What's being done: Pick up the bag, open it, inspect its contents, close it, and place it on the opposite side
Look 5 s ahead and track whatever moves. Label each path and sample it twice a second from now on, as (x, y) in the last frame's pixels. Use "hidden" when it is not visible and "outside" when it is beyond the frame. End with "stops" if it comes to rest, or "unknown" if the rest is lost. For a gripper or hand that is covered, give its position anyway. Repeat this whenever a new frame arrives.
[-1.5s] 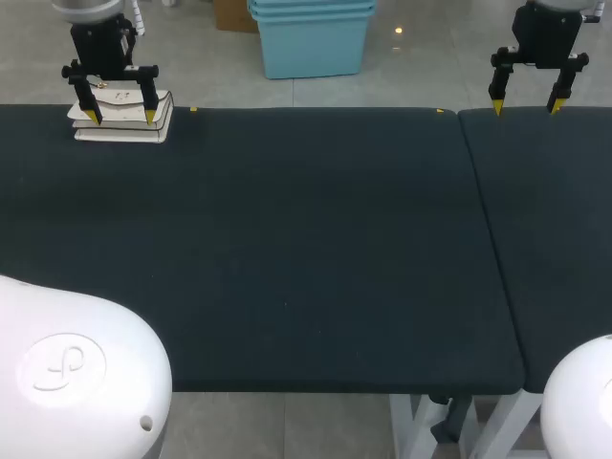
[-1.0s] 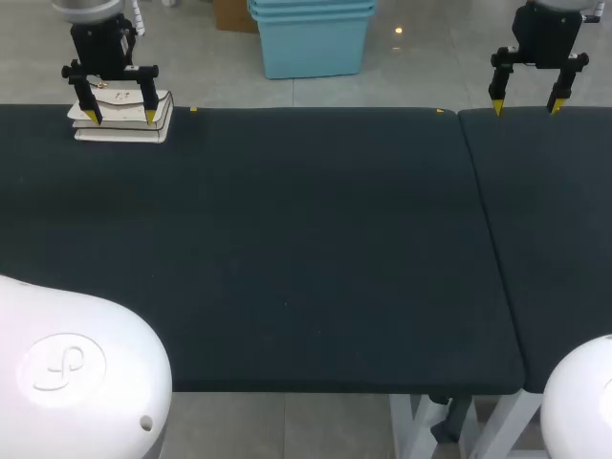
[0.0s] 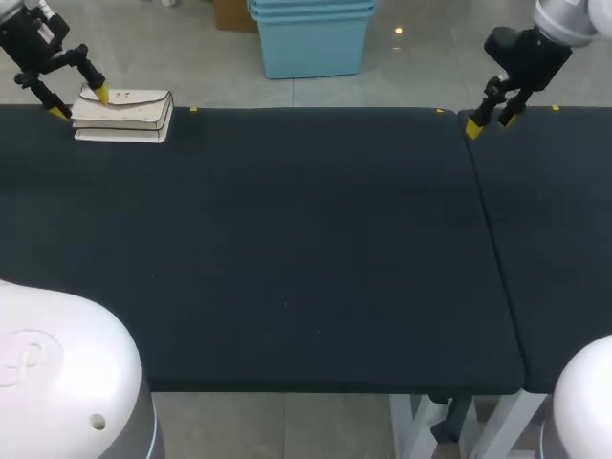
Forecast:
white handbag: (121, 116) (121, 116) (121, 116) (121, 116) (121, 116) (121, 116) (121, 116) (123, 116) (131, 125) (139, 138) (142, 142)
robot's left gripper: (84, 104) (70, 105) (62, 101) (50, 95) (50, 93) (51, 93) (63, 99) (75, 105) (84, 123) (93, 134) (90, 132)
robot's right gripper: (490, 125) (478, 147) (479, 151) (466, 155) (461, 167) (452, 171) stops

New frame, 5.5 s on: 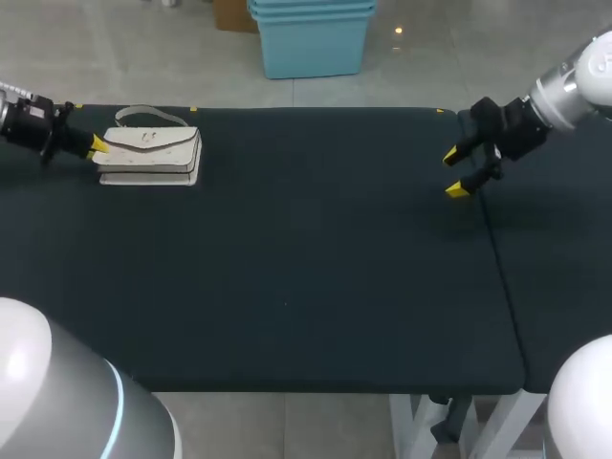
white handbag: (149, 154) (159, 166) (164, 172) (208, 197) (217, 200) (248, 210) (292, 219) (325, 217) (338, 197) (347, 199) (349, 203)
robot's left gripper: (101, 150) (112, 159) (118, 166) (162, 180) (172, 184) (202, 191) (244, 205) (283, 207) (292, 191) (299, 196) (303, 194)

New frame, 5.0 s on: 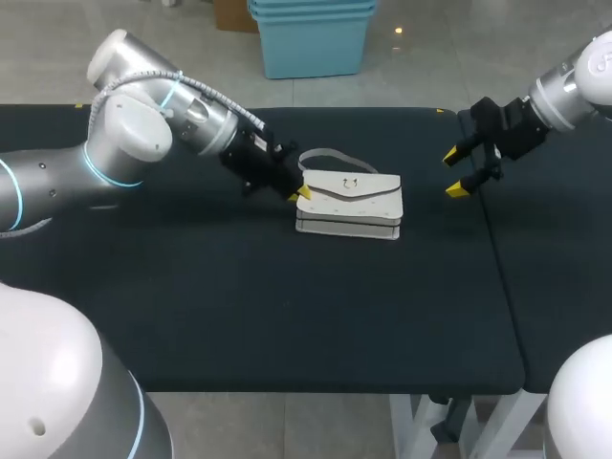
robot's left gripper: (303, 194) (304, 192) (287, 177) (267, 153) (256, 148) (244, 143) (247, 139) (267, 129) (263, 133) (269, 142) (278, 151)
robot's right gripper: (452, 174) (452, 174) (453, 166) (437, 158) (422, 169) (405, 179) (401, 183) (386, 203) (390, 210) stops

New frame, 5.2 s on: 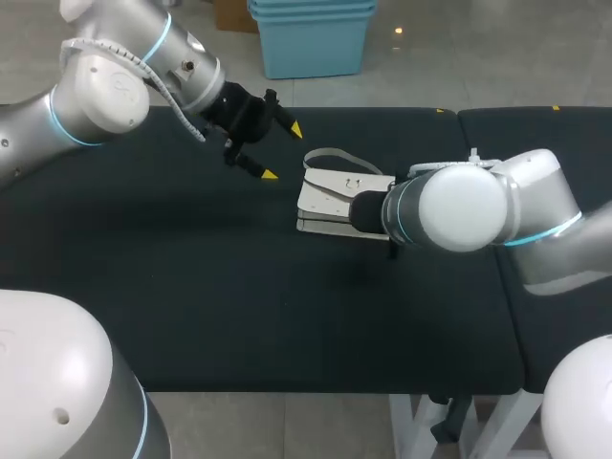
robot's left gripper: (284, 153) (297, 165) (309, 176) (318, 180) (332, 180) (330, 164) (332, 149) (331, 160) (340, 160) (345, 159) (343, 156)

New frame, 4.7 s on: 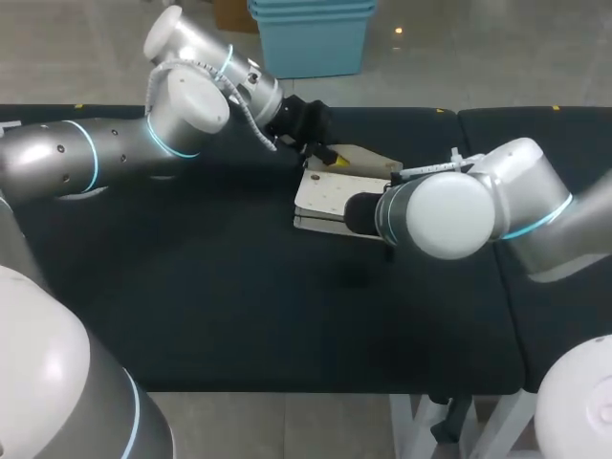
white handbag: (347, 195) (345, 190) (343, 186) (342, 178) (339, 172) (340, 168) (346, 164) (353, 160) (354, 159) (356, 163) (357, 166)
robot's left gripper: (343, 157) (343, 156) (343, 150) (338, 129) (330, 120) (335, 113) (342, 110) (346, 105) (345, 103) (345, 108) (345, 110)
robot's right gripper: (383, 215) (380, 209) (390, 193) (387, 178) (392, 159) (398, 141) (382, 131) (388, 133) (382, 144) (383, 152) (381, 146)

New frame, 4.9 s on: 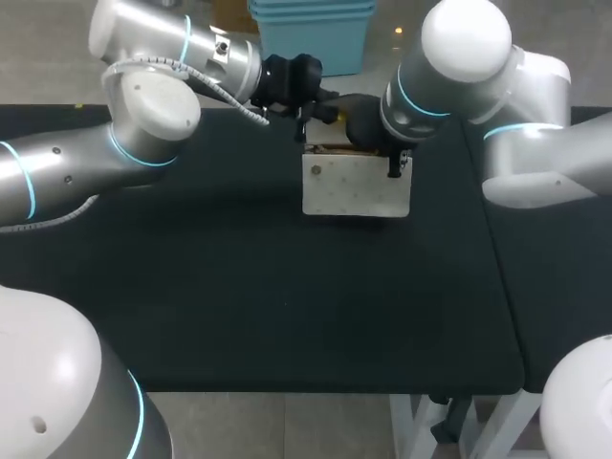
white handbag: (358, 165) (354, 167) (351, 169) (348, 171) (346, 174) (344, 177) (341, 179) stops
robot's left gripper: (345, 111) (344, 108) (344, 111) (340, 115) (338, 119) (337, 123) (335, 123) (334, 127) stops
robot's right gripper: (383, 146) (380, 152) (377, 155) (371, 155) (370, 154) (367, 168) (363, 175) (362, 184) stops

